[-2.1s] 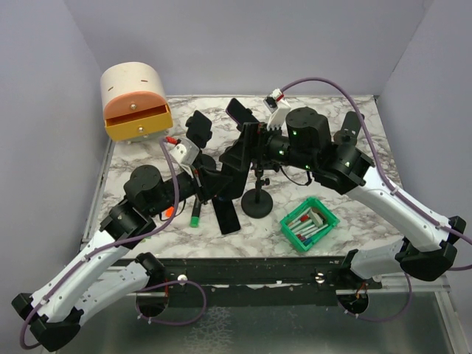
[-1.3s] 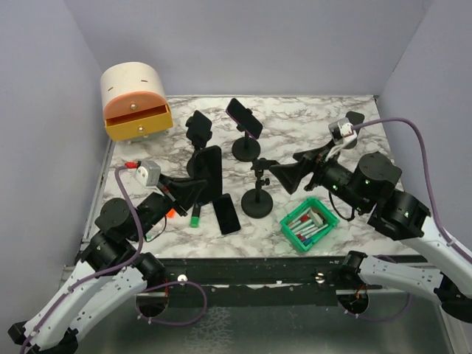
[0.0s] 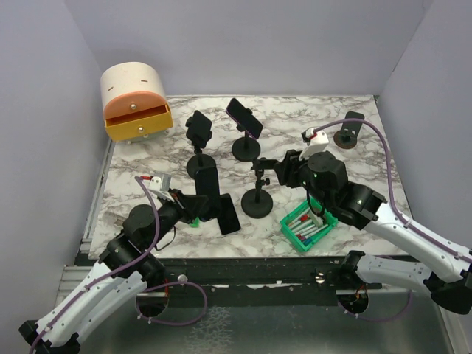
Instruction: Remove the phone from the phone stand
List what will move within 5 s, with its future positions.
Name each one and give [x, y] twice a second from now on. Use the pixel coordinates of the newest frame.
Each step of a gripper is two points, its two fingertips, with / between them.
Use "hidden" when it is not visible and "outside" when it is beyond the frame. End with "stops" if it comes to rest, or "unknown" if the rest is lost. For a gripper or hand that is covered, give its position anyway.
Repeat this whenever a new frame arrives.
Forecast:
black phone with blue edge: [208, 193] [208, 193] [209, 194] [213, 194] [214, 194] [214, 193] [214, 193] [214, 193] [221, 197] [238, 203] [248, 202]
tall black clamp phone stand: [258, 190] [259, 190] [278, 178] [306, 148] [316, 130] [310, 125] [314, 119] stops
robot's left gripper: [205, 195]/[206, 196] [205, 195]/[206, 196] [206, 196]/[207, 196] [210, 194]/[212, 194] [212, 195]/[214, 196] [211, 195]/[213, 195] [212, 195]/[213, 195] [211, 195]/[213, 195] [216, 198]/[217, 198] [238, 207]/[240, 207] [249, 201]/[251, 200]
robot's right gripper: [275, 164]/[286, 163] [279, 163]/[280, 162] [293, 152]/[294, 152] [331, 118]/[331, 118] [331, 103]/[332, 104] [331, 96]/[331, 96] [334, 92]/[335, 92] [329, 86]/[348, 96] [346, 79]/[367, 95] [325, 136]/[342, 147] [322, 150]/[339, 159]

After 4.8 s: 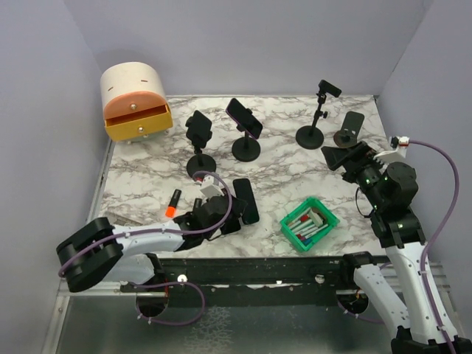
black phone with blue edge: [246, 201] [252, 202] [252, 203] [250, 206] [249, 206] [250, 207] [250, 207] [249, 207] [246, 209] [242, 210] [237, 211]
smaller black phone: [226, 214] [226, 214] [226, 214] [226, 214] [226, 214] [226, 214] [226, 214] [226, 214] [224, 214] [221, 213] [215, 212]
robot's left gripper: [244, 202]/[246, 202] [250, 203]/[252, 202] [250, 204]/[252, 203] [245, 210]/[249, 206] [242, 208]/[250, 202] [237, 208]/[245, 202] [263, 188]/[266, 187] [272, 195]/[272, 195] [264, 204]/[264, 204] [257, 207]/[257, 207] [250, 210]/[250, 210]
robot's right gripper: [324, 147]/[340, 157] [320, 152]/[337, 161] [320, 152]/[337, 161] [320, 153]/[336, 162] [315, 156]/[333, 165] stops

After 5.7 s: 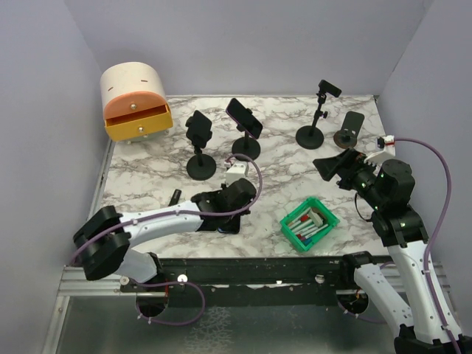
black round-base phone stand: [201, 152] [201, 152] [201, 152] [201, 152] [201, 152] [195, 156] [190, 161] [186, 162] [216, 162] [243, 165] [252, 172]
black phone: [199, 128] [199, 128] [199, 128] [199, 128] [199, 128] [195, 132] [191, 137] [189, 139] [216, 142] [242, 148] [255, 154]
robot's left gripper: [243, 202]/[248, 202] [190, 153]/[211, 149] [176, 152]/[195, 145] [188, 142]/[200, 135] [191, 137]/[197, 133] [194, 135]/[196, 133] [193, 137]/[193, 137] [184, 144]/[184, 144] [202, 143]/[202, 143] [233, 151]/[233, 151] [254, 160]/[254, 160]

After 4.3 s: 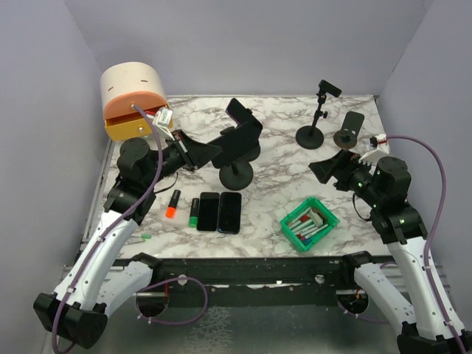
black round-base phone stand: [236, 162] [249, 170] [259, 176] [261, 180] stops
black phone: [235, 145] [251, 152] [264, 158] [268, 162] stops
robot's left gripper: [220, 147]/[220, 147] [252, 161]/[252, 161] [257, 158]/[257, 158] [259, 163]/[259, 163] [261, 165]/[261, 165] [258, 169]/[258, 169] [248, 175]/[258, 179] [245, 152]/[260, 160] [247, 162]/[254, 165] [253, 166]/[255, 167] [253, 169]/[255, 170]
robot's right gripper: [311, 164]/[330, 169] [313, 168]/[332, 172] [310, 170]/[328, 173] [304, 171]/[319, 177] [299, 165]/[311, 174] [297, 154]/[310, 165] [298, 155]/[312, 164] [292, 156]/[307, 165] [285, 153]/[299, 164] [278, 153]/[292, 164] [273, 145]/[289, 156]

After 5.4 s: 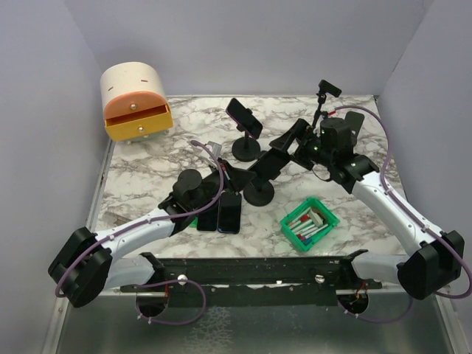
robot's left gripper: [254, 172]/[255, 173] [256, 173]/[257, 173] [260, 181]/[261, 181] [262, 182]/[263, 182] [265, 183]/[266, 184] stops
robot's right gripper: [271, 144]/[288, 156] [271, 147]/[288, 160] [266, 138]/[285, 152] [263, 139]/[285, 147] [263, 147]/[287, 147] [268, 149]/[291, 145] [261, 136]/[285, 125] [251, 152]/[273, 139] [249, 154]/[273, 143] stops

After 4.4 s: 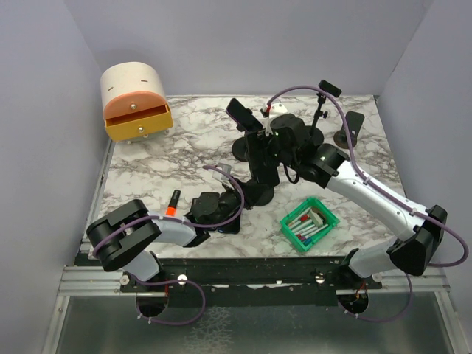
robot's left gripper: [265, 185]/[266, 185] [265, 185]/[265, 185] [265, 185]/[265, 185] [248, 192]/[259, 196] [239, 180]/[253, 185] [249, 170]/[260, 175] [254, 169]/[260, 171] stops

